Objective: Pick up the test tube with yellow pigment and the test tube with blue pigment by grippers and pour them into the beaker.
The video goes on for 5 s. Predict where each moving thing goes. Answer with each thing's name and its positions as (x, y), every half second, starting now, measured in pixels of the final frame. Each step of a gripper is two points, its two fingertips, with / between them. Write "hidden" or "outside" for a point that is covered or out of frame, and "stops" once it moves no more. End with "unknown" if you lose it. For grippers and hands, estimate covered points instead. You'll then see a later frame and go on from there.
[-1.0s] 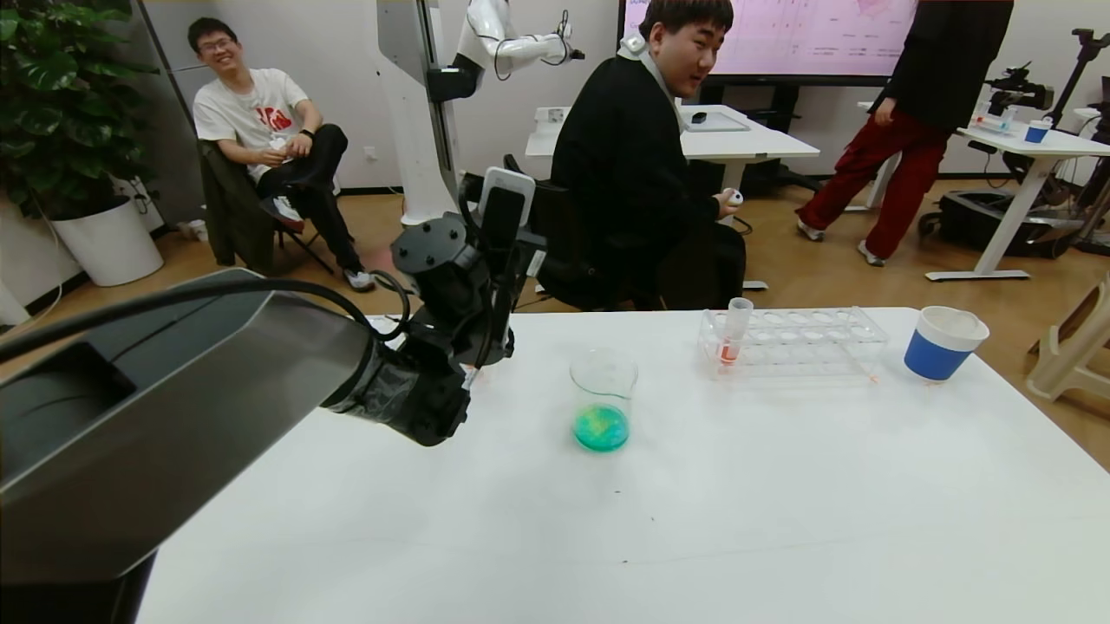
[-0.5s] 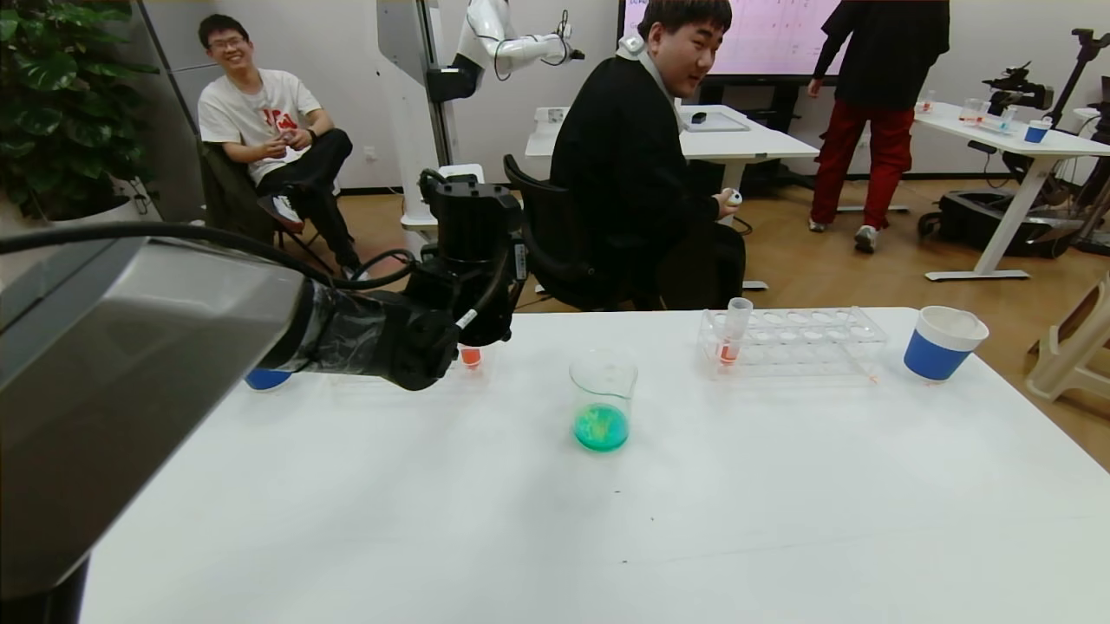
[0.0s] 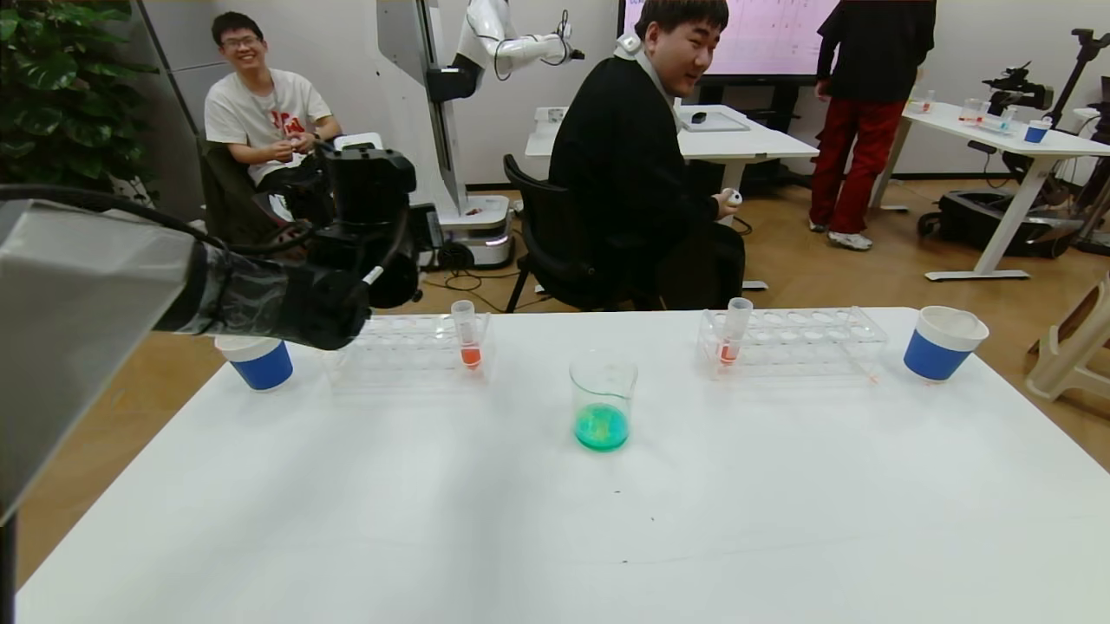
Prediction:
black robot gripper: (401, 225)/(432, 224) (283, 233)/(316, 229) (239, 265)/(271, 262) (245, 284)/(276, 281) (248, 307)/(286, 303) (249, 295)/(304, 290) (275, 246)/(345, 243) (254, 194)/(329, 190) (83, 225)/(154, 211) outside outside

